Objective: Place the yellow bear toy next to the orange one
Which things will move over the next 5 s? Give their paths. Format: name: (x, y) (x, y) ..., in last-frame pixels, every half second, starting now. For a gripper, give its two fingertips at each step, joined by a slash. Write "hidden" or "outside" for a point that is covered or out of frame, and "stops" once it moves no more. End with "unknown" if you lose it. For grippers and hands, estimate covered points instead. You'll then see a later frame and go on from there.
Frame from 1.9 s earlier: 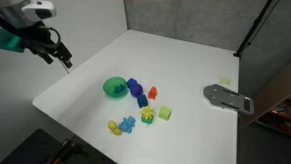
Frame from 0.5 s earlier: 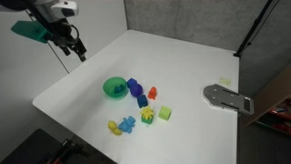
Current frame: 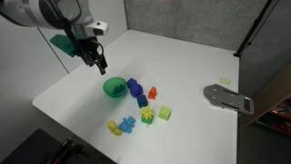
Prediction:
yellow bear toy: (115, 128) (115, 128) (115, 128) (115, 128) (115, 128) (115, 128) (115, 128) (115, 128) (114, 128) (115, 122) (116, 111)
gripper: (103, 74)/(92, 67) (109, 92)/(97, 85) (116, 99)/(102, 95) (116, 109)/(101, 105) (116, 114)/(101, 109) (115, 116)/(101, 112) (119, 119)/(105, 116) (119, 124)/(105, 121) (117, 127)/(106, 125) (115, 126)/(109, 125) (117, 116)/(111, 115)

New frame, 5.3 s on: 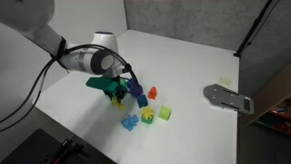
yellow bear toy: (118, 103) (122, 95) (125, 87) (129, 79) (137, 74) (146, 77) (149, 79) (146, 78) (143, 81) (141, 85) (139, 89)
gripper: (119, 104)/(113, 102) (125, 87)/(119, 85) (127, 83)/(121, 80) (130, 79)/(125, 77) (137, 73)/(131, 71) (148, 76)/(143, 74) (150, 80)/(146, 76) (148, 76)/(144, 72) (143, 81)/(141, 77) (142, 85)/(140, 81) (139, 87)/(137, 83)

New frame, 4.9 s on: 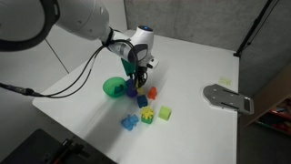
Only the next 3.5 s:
gripper: (140, 87)/(138, 83) (137, 90)/(136, 85) (138, 90)/(135, 81) (138, 81)/(132, 72) (137, 70)/(127, 63) (131, 64)/(118, 58) (122, 50)/(107, 44) (115, 38)/(99, 31)

